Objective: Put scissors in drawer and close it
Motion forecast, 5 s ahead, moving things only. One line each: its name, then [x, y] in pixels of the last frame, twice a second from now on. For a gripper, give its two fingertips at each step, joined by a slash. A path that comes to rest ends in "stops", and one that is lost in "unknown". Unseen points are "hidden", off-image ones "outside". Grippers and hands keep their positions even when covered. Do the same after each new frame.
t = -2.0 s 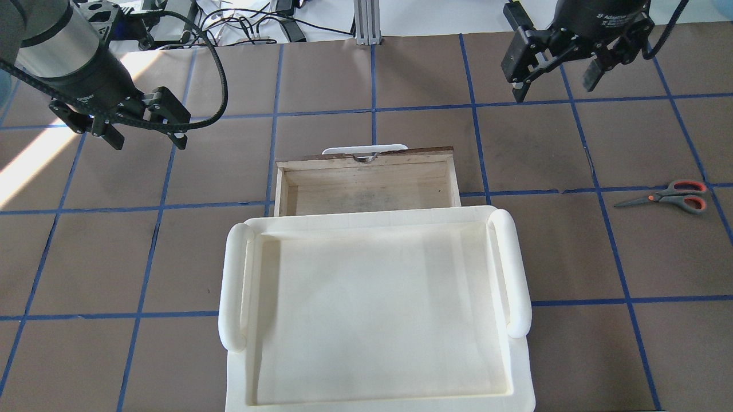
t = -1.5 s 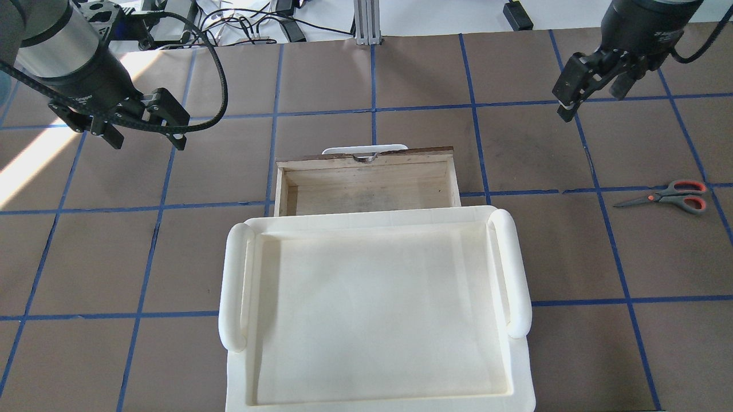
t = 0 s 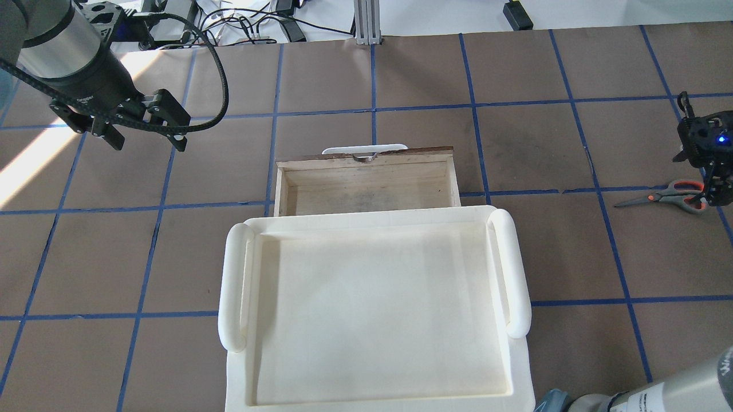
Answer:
scissors with red and grey handles: [670, 198] [670, 198] [670, 198] [670, 198] [671, 196] [679, 188] [703, 156] [687, 112] [609, 103] [506, 120] [423, 146]
robot's right gripper: [702, 197]/[687, 158] [685, 210]/[667, 172] [682, 208]/[664, 173] [678, 206]/[665, 180] [675, 200]/[668, 186] [680, 193]/[674, 180] [709, 160]/[703, 146] [700, 110]/[694, 95] [614, 104]/[610, 89] [513, 122]/[510, 106] [423, 155]/[422, 138]

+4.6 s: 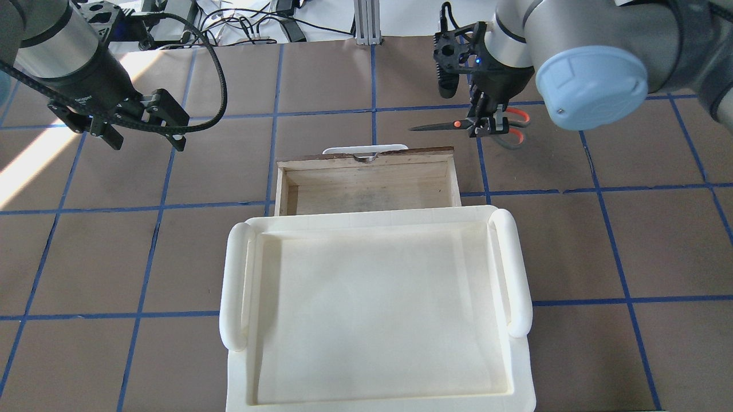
scissors with red and grey handles: [475, 126] [407, 152] [377, 174] [371, 184] [370, 192] [369, 200] stops
robot's right gripper: [480, 133]/[477, 116] [411, 161]/[410, 144] [381, 180]/[381, 164] [369, 196]/[369, 180] [370, 204]/[370, 189] [372, 211]/[372, 196] [371, 211]/[371, 196] [372, 214]/[372, 199] [371, 214]/[371, 198] [367, 220]/[369, 179] [364, 203]/[368, 159]

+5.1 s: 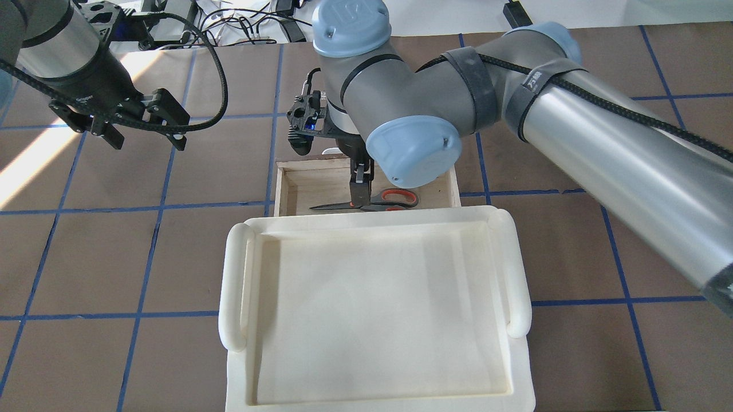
robot's left gripper: [125, 145]/[182, 144] [125, 144]/[182, 144] [134, 148]/[189, 146] [142, 133]/[195, 131] [172, 112]/[224, 110] [242, 100]/[290, 95] [288, 113]/[331, 107] [316, 131]/[359, 126] [322, 152]/[364, 148] [323, 160]/[366, 155] [324, 166]/[368, 160]
robot's right gripper: [366, 201]/[370, 156] [395, 172]/[409, 128] [420, 144]/[455, 107] [479, 120]/[531, 96] [485, 105]/[546, 93] [500, 102]/[563, 90] [500, 106]/[564, 94] [500, 108]/[563, 96] [499, 112]/[561, 100] stops

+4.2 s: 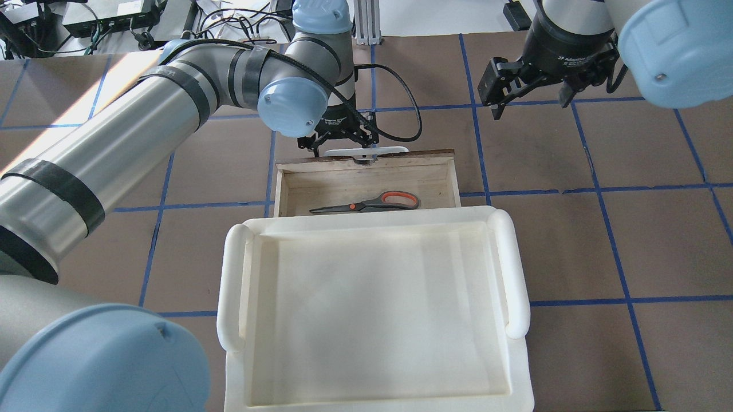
wooden drawer with white handle: [368, 192] [369, 200] [370, 207] [370, 211] [369, 212] [369, 220] [370, 233] [371, 246] [371, 255] hidden hidden
robot's left gripper: [322, 155]/[365, 151] [324, 163]/[368, 157] [323, 168]/[368, 163] [323, 167]/[368, 161] [323, 172]/[368, 164] [321, 182]/[366, 175] [320, 196]/[365, 190] [323, 210]/[369, 206] [323, 220]/[370, 217] [321, 226]/[368, 224] [322, 230]/[370, 228]

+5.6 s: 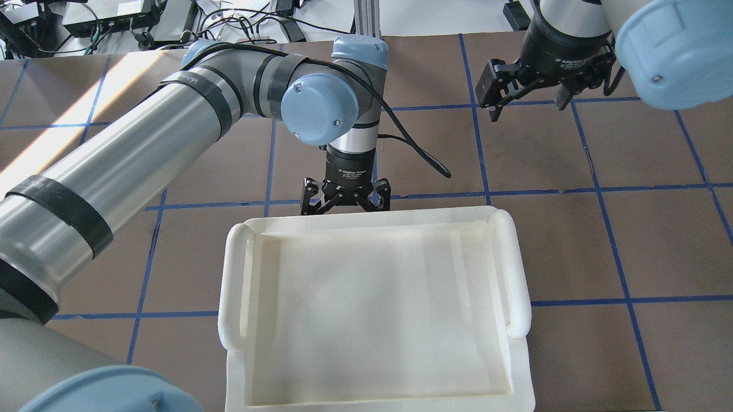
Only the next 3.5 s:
robot's left gripper: [322, 231]/[370, 229] [324, 220]/[371, 217] [291, 146]/[339, 139] [210, 97]/[260, 85] [141, 82]/[196, 70] [133, 113]/[191, 104] [136, 135]/[195, 124] [130, 137]/[189, 127]

